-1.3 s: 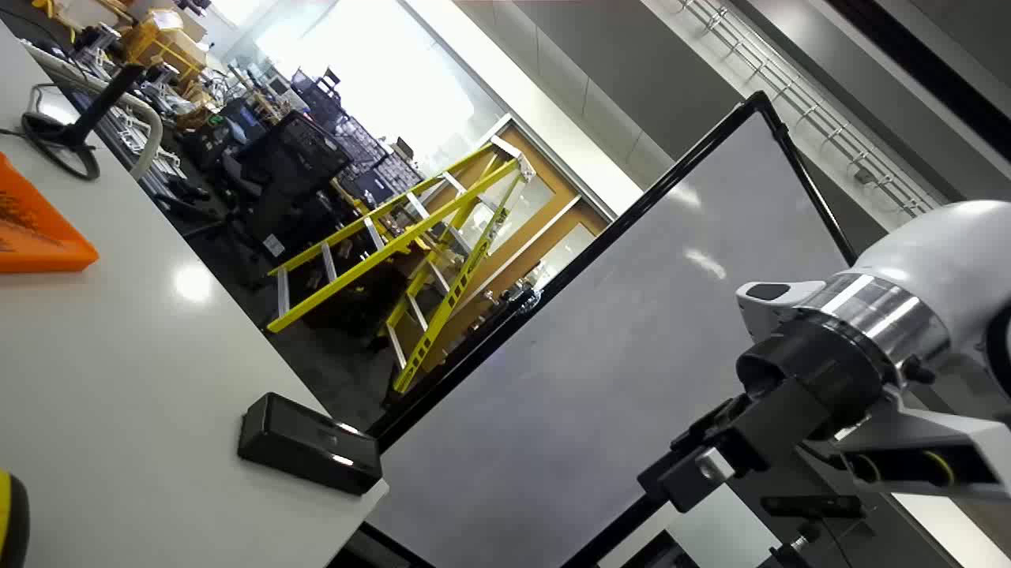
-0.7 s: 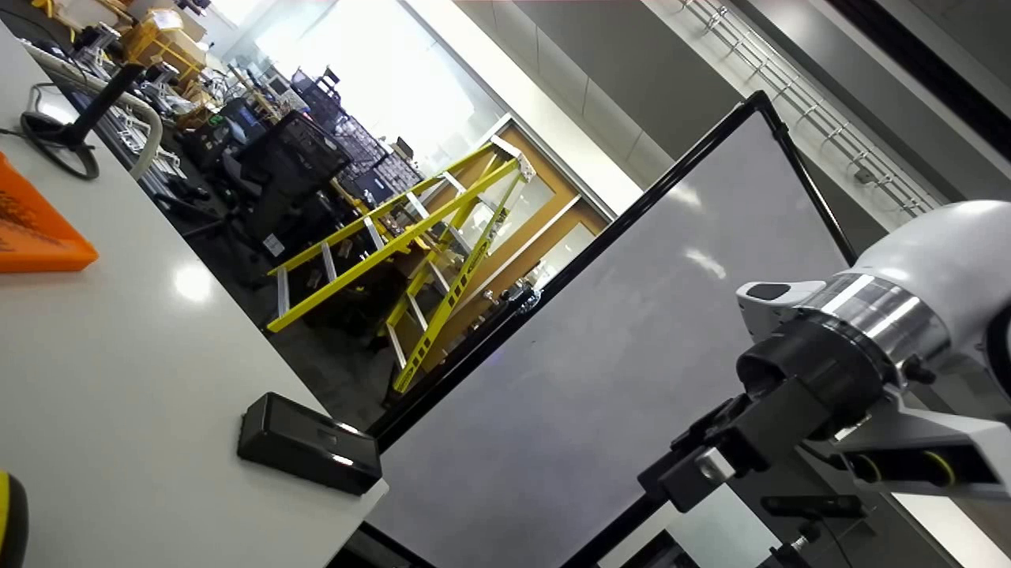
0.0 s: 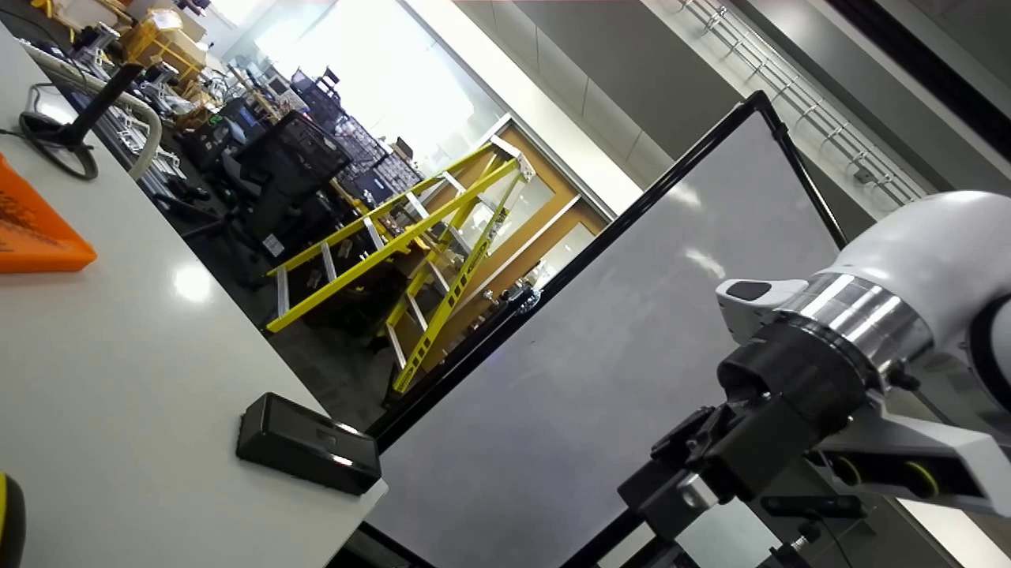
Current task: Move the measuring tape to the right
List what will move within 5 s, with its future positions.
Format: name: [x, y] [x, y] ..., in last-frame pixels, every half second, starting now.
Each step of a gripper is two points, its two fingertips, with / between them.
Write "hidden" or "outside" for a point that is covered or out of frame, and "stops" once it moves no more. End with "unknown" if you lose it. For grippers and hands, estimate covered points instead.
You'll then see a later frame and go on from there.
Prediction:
gripper: [626, 499]/[650, 523] [547, 533]/outside [520, 517]/outside [506, 509]/outside [390, 480]/outside [263, 450]/outside [203, 430]/outside [119, 406]/outside [35, 430]/outside outside outside

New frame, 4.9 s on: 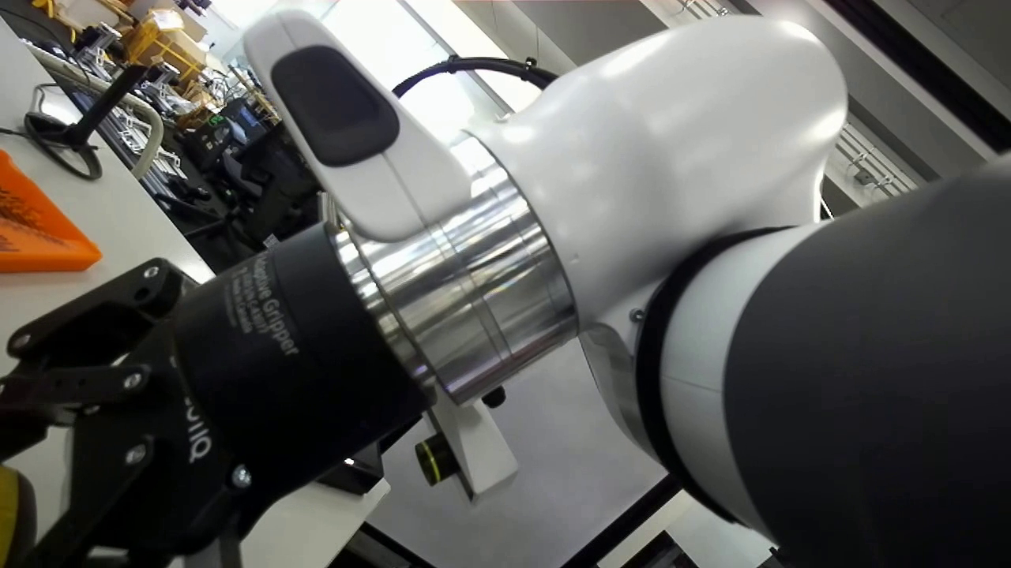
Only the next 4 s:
yellow and black measuring tape: [6, 522] [3, 503] [21, 441] [121, 310] [224, 290] [218, 317] [165, 346] [137, 366] [114, 383]
gripper: outside outside outside [185, 281]/[121, 337] [277, 276]/[220, 293] [252, 320]/[178, 323] [203, 345]/[111, 347] [167, 362]/[65, 361] [157, 376]/[53, 377]

